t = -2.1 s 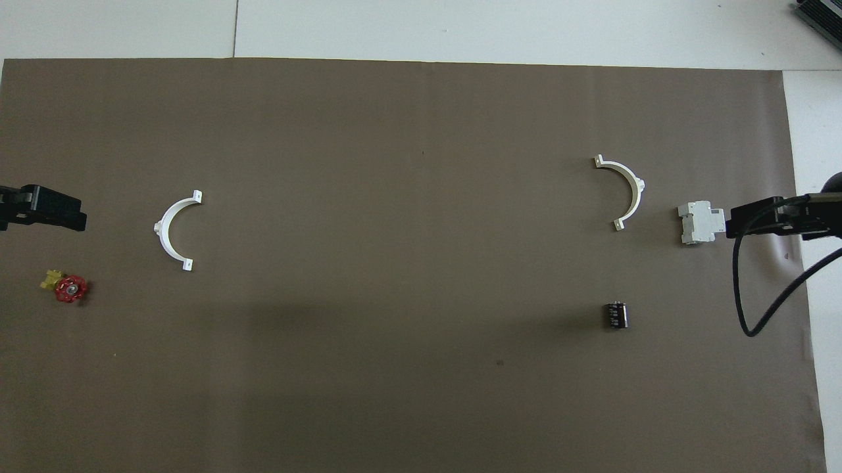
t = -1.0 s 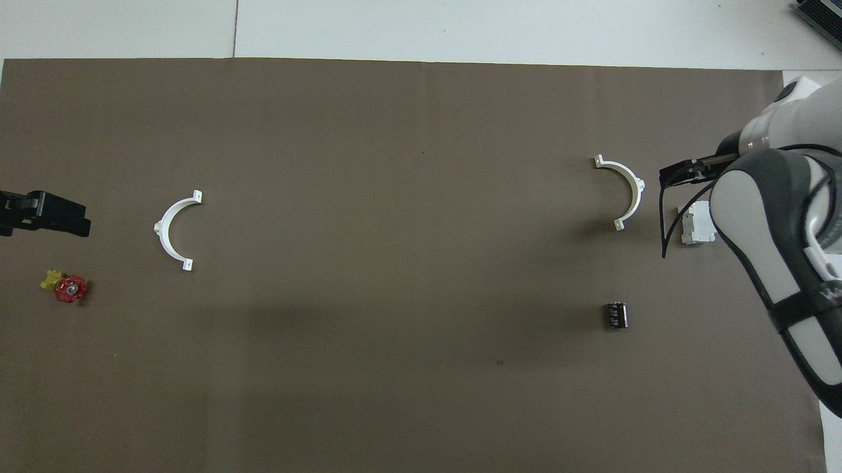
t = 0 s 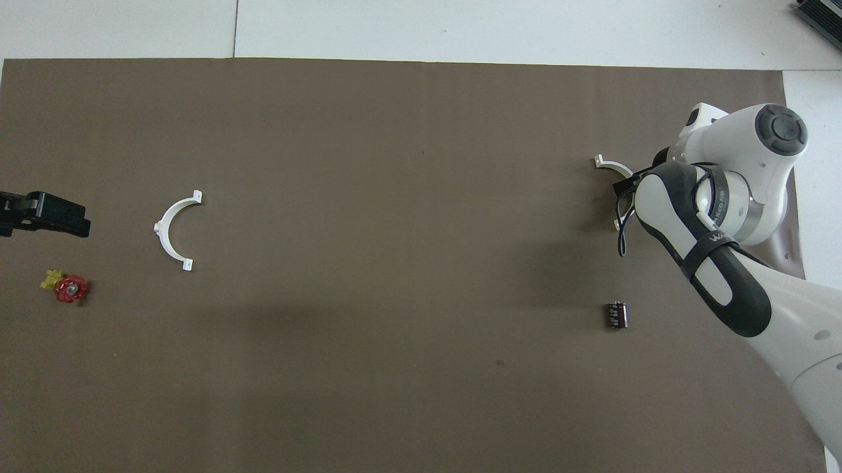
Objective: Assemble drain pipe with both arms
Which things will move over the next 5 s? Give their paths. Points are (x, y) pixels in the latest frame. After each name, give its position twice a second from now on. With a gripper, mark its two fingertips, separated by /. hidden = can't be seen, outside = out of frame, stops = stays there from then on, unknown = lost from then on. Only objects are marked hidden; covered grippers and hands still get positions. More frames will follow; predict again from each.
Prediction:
white half-ring pipe clamp: (622, 192) (622, 192) (591, 182) (510, 188) (437, 213) (419, 227) stops
robot's left gripper: (76, 226)/(2, 226) (77, 227)/(3, 227) (77, 227)/(4, 227) (78, 226)/(4, 226) (79, 227)/(5, 227) (81, 227)/(7, 227) (81, 227)/(8, 228) (82, 228)/(9, 228) (94, 229)/(24, 229) (105, 227)/(38, 229) (140, 221)/(83, 224)
robot's right gripper: (655, 172)/(617, 187) (639, 179)/(630, 183) (625, 168)/(616, 171) (512, 186)/(502, 187) (449, 209)/(439, 210) (438, 220)/(428, 221) (435, 225)/(423, 226) (455, 209)/(408, 210) (553, 167)/(500, 160) (676, 173)/(616, 167) (758, 210)/(693, 203)

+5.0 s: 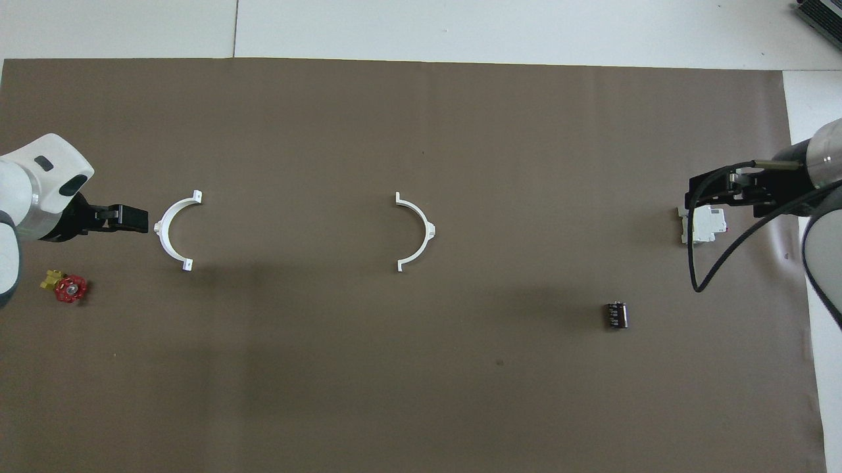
robot's left gripper: (138, 223)/(80, 225) (152, 219)/(101, 227) (169, 217)/(120, 225) (172, 215)/(125, 227) (176, 215)/(130, 227) (178, 219)/(131, 224) (176, 220)/(129, 224) (182, 224)/(136, 229) (188, 223)/(142, 229) (181, 223)/(138, 229) (172, 223)/(162, 225)
robot's right gripper: (755, 207)/(691, 200) (770, 229)/(704, 221) (808, 235)/(739, 231) (812, 242)/(742, 239) stops

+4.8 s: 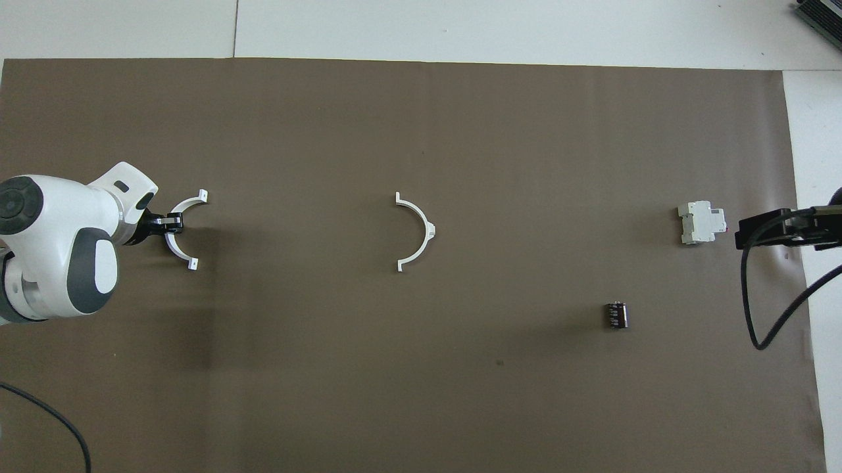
white half-ring pipe clamp: (183, 229) (191, 224) (239, 220) (234, 211) (256, 212) (294, 220) (333, 227) (353, 225) (366, 232) stops
robot's left gripper: (174, 223)/(156, 226) (177, 223)/(166, 224) (231, 218)/(221, 220) (218, 210)/(207, 211) (241, 213)/(229, 215) (277, 221)/(266, 223) (320, 226)/(310, 228) (343, 223)/(333, 224) (359, 232)/(349, 233) stops

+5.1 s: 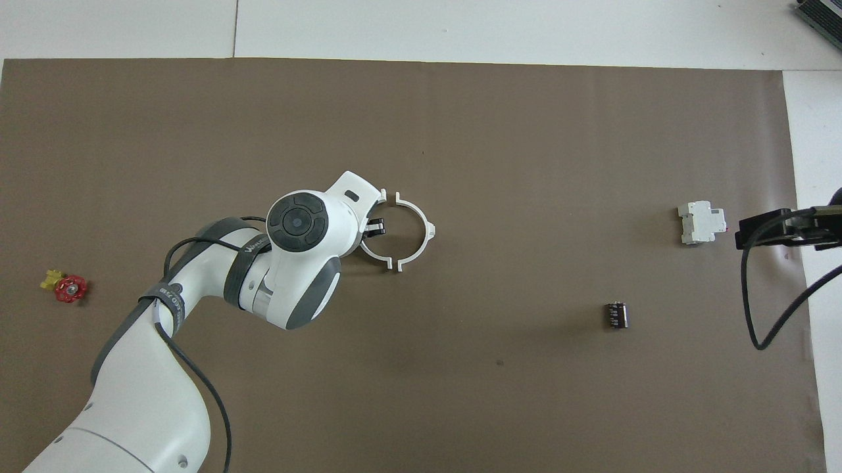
robot's left gripper: (360, 229)/(350, 231) (364, 231)/(354, 233) (367, 233)/(357, 235) (365, 232)/(355, 234) (365, 232)/(355, 234) (367, 231)/(353, 234) (374, 229)/(340, 236) (375, 225)/(335, 234) (353, 211)/(314, 222) (337, 213)/(301, 221) (336, 218)/(300, 226)

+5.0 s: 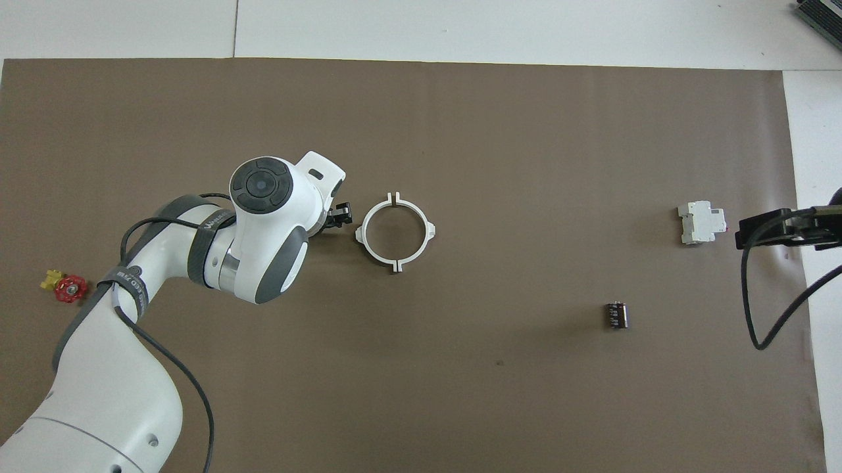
robot's left gripper: (336, 218)/(300, 226) (294, 205)/(255, 211) (278, 205)/(238, 209) (278, 205)/(239, 209) (274, 206)/(233, 210) (174, 210)/(121, 209) (111, 209)/(43, 212) (95, 246)/(23, 250) (63, 256)/outside (66, 264)/outside (62, 276)/outside

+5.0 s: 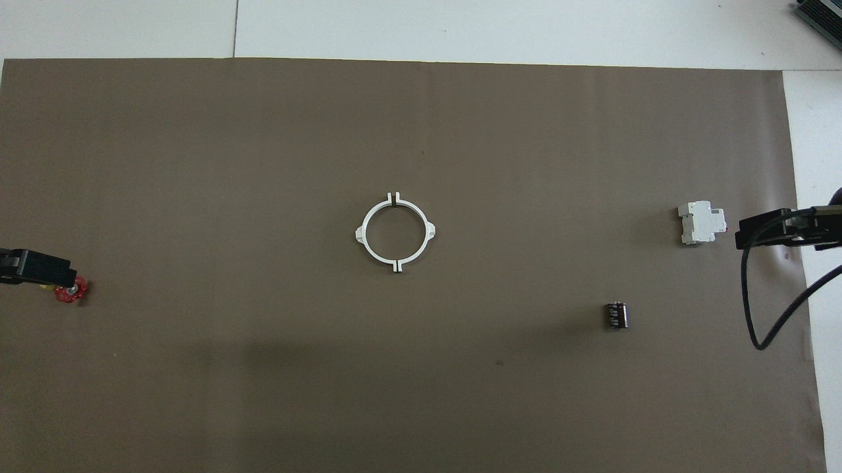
robot's left gripper: (62, 276)/outside (62, 276)/outside (64, 270)/outside (76, 267)/(3, 263) (98, 267)/(25, 259) (93, 261)/(20, 254) (92, 257)/(19, 250) (98, 251)/(26, 245) (85, 244)/(11, 239) stops

